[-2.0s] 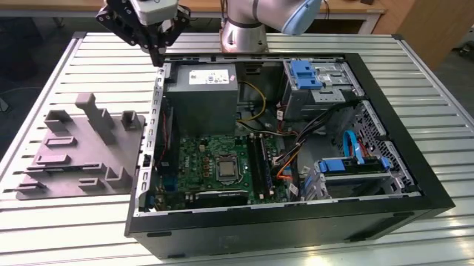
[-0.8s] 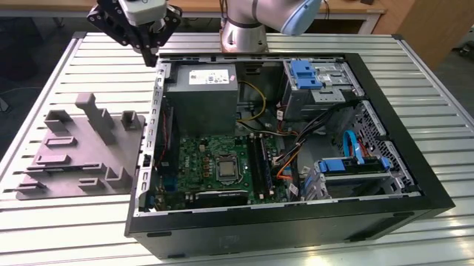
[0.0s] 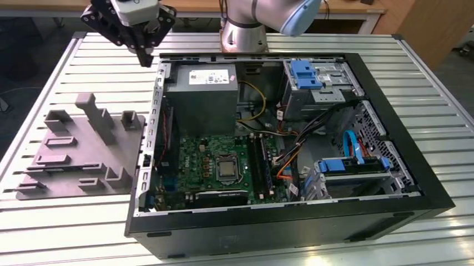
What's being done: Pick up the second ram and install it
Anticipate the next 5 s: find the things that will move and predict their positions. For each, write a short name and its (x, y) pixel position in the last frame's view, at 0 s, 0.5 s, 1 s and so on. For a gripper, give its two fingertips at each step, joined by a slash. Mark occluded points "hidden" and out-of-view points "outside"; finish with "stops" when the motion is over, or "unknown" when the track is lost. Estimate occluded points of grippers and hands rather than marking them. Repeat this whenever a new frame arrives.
gripper: (149, 69)/(149, 69) (146, 69)/(146, 69) (144, 69)/(144, 69) (141, 69)/(141, 69) (139, 70)/(139, 70) (135, 70)/(135, 70) (132, 70)/(132, 70) (128, 70)/(128, 70) (124, 70)/(124, 70) (118, 70)/(118, 70) (111, 71)/(111, 71)

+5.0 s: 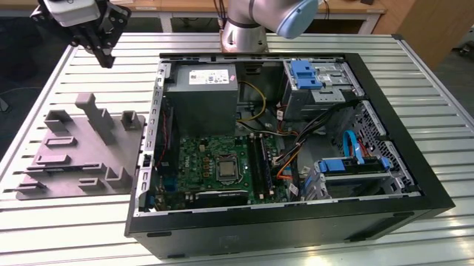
gripper: (111, 71)/(111, 71) (104, 71)/(104, 71) (97, 72)/(97, 72) (89, 72)/(89, 72) (80, 73)/(80, 73) (73, 73)/(73, 73) (66, 74)/(66, 74) (57, 75)/(57, 75) (49, 76)/(48, 76) (44, 77)/(44, 77) (42, 80)/(42, 80)

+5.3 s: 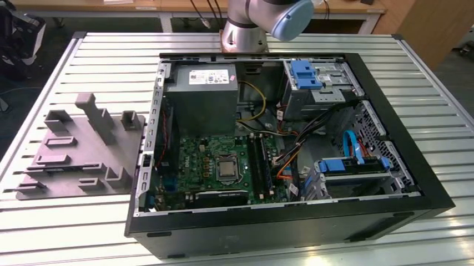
gripper: (40, 83)/(40, 83) (37, 88)/(37, 88) (35, 94)/(35, 94) (33, 103)/(33, 103) (32, 111)/(32, 111) (31, 118)/(31, 118) (31, 124)/(31, 124) (33, 128)/(33, 128) (35, 132)/(35, 132) (37, 134)/(37, 134) (37, 135)/(37, 135)

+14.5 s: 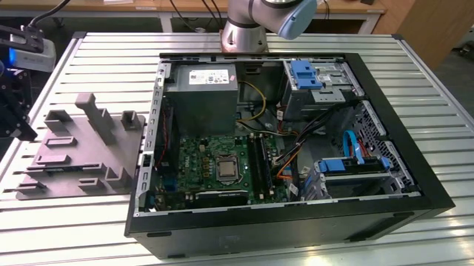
gripper: (36, 146)/(36, 146) (36, 147)/(36, 147) (37, 147)/(37, 147) (39, 149)/(39, 149) (42, 152)/(42, 152) (44, 153)/(44, 153) (46, 155)/(46, 155) (48, 157)/(48, 157) (50, 159)/(50, 159) (52, 160)/(52, 161) (54, 162)/(54, 162)

